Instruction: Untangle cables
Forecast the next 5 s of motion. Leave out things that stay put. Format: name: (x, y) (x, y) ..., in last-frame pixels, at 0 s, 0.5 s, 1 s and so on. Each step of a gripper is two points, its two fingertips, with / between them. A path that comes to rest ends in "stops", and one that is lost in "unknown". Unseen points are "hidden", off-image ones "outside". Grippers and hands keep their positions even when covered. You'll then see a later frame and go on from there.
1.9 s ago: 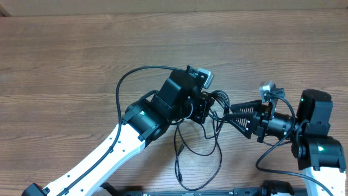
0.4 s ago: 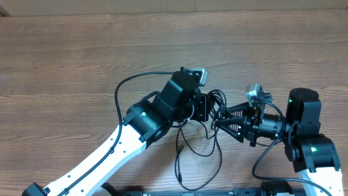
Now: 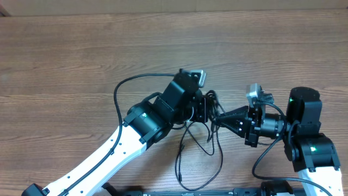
black cable with black plugs: (202, 128) (191, 125) (196, 126) (203, 128) (207, 129) (212, 129) (214, 125) (214, 122) (224, 125) (224, 124) (221, 120)
black cable with silver plug: (208, 116) (195, 113) (200, 114) (211, 115) (216, 116) (221, 116) (220, 110) (217, 106) (231, 112) (228, 109) (221, 100)
thin black USB cable: (200, 151) (197, 148) (198, 149) (200, 151) (201, 151) (203, 151) (204, 148) (204, 145) (210, 148) (210, 146) (210, 143)
robot's left gripper: (210, 103)/(210, 103) (182, 97)/(182, 97) (193, 104)/(193, 104) (204, 105)/(204, 105) (214, 113)/(214, 113) (227, 118)/(227, 118) (242, 110)/(242, 110) (219, 99)/(219, 99) (236, 113)/(236, 113) (220, 107)/(220, 107) (196, 100)/(198, 101)
robot's right gripper: (217, 119)/(217, 118) (216, 132)/(217, 115) (214, 121)/(228, 106) (221, 113)/(233, 106) (227, 108)/(241, 104) (231, 105)/(247, 106) (231, 105)/(246, 107) (229, 102)/(252, 105) (231, 103)/(255, 107) (237, 103)/(261, 112) (238, 103)/(262, 112)

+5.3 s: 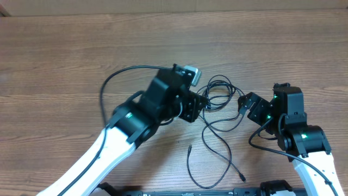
robot's left gripper: (197, 96)/(207, 100) (197, 95)/(216, 104) (197, 90)/(214, 100) (203, 89)/(213, 95) (204, 87)/(214, 94) (206, 86)/(215, 92) (208, 87)/(212, 90) (207, 87)/(213, 91) (211, 88)/(211, 88) (207, 78)/(218, 85) (201, 85)/(216, 95)

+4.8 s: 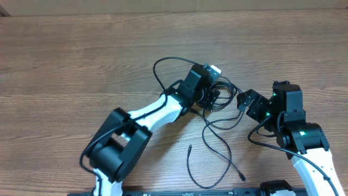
black cable with black plugs: (221, 120) (221, 120) (221, 120) (220, 119) (219, 118) (219, 118) (219, 118) (218, 118) (218, 119) (219, 119) (225, 112)
black cable with silver plug: (221, 100) (221, 100) (221, 100) (219, 98) (217, 97) (217, 97) (217, 97) (217, 98) (218, 100) (219, 99) (225, 88)
robot's left gripper: (203, 82)/(218, 93) (202, 84)/(216, 94) (203, 85)/(216, 94) (210, 86)/(210, 86) (215, 58)/(215, 59) (199, 74)/(214, 84) (197, 82)/(213, 92) (197, 84)/(206, 90) (197, 87)/(209, 96) (203, 93)/(203, 93) (226, 66)/(226, 66)

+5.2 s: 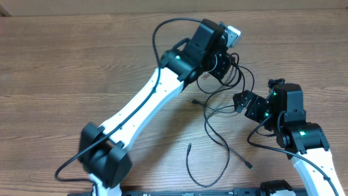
black cable with black plugs: (227, 109) (230, 111) (230, 112) (232, 121) (237, 113) (227, 130) (225, 134) (225, 134) (225, 134) (216, 130) (206, 101)
black cable with silver plug: (227, 83) (230, 97) (228, 101) (231, 107) (234, 106) (204, 126) (196, 131) (196, 131) (196, 131) (191, 131) (188, 129)
thin black USB cable: (210, 140) (210, 140) (210, 140) (209, 142) (212, 139) (187, 145) (180, 146) (180, 146) (180, 146) (178, 146) (176, 145)
robot's left gripper: (229, 59)/(229, 59) (241, 65)/(241, 65) (239, 65)/(239, 65) (223, 59)/(223, 60) (157, 58)/(157, 58) (149, 60)/(149, 60) (120, 75)/(149, 76) (121, 78)/(152, 85) stops
robot's right gripper: (235, 97)/(258, 108) (230, 95)/(250, 105) (236, 94)/(259, 104) (231, 113)/(231, 113) (233, 94)/(234, 94) (235, 96)/(247, 87) (223, 106)/(245, 107) (210, 108)/(229, 113) (192, 111)/(212, 116) (179, 109)/(192, 112) (179, 107)/(179, 107)

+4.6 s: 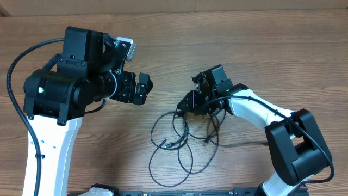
black cable with black plugs: (214, 128) (204, 94) (194, 59) (269, 32) (341, 114) (342, 111) (343, 107) (344, 104) stops
robot's right gripper: (180, 107)/(183, 108) (178, 103)/(178, 103) (194, 30)/(194, 30) outside outside outside outside outside (284, 50)/(306, 65) (186, 110)/(206, 110) (165, 118)/(183, 113)

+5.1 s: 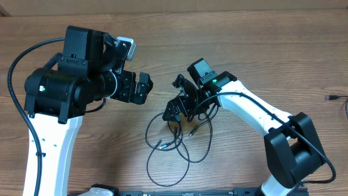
black cable with silver plug: (185, 126) (184, 127) (186, 123) (217, 84) (256, 36) (314, 42) (336, 74) (332, 91) (326, 101) stops
thin black USB cable: (174, 144) (173, 145) (172, 143) (186, 126) (195, 115) (196, 117) stops
robot's right gripper: (165, 118)/(183, 112) (163, 131)/(179, 123) (170, 132)/(170, 132) (227, 37)/(227, 37) outside outside outside outside (332, 67)/(344, 92) (225, 81)/(246, 91) (177, 118)/(198, 115)

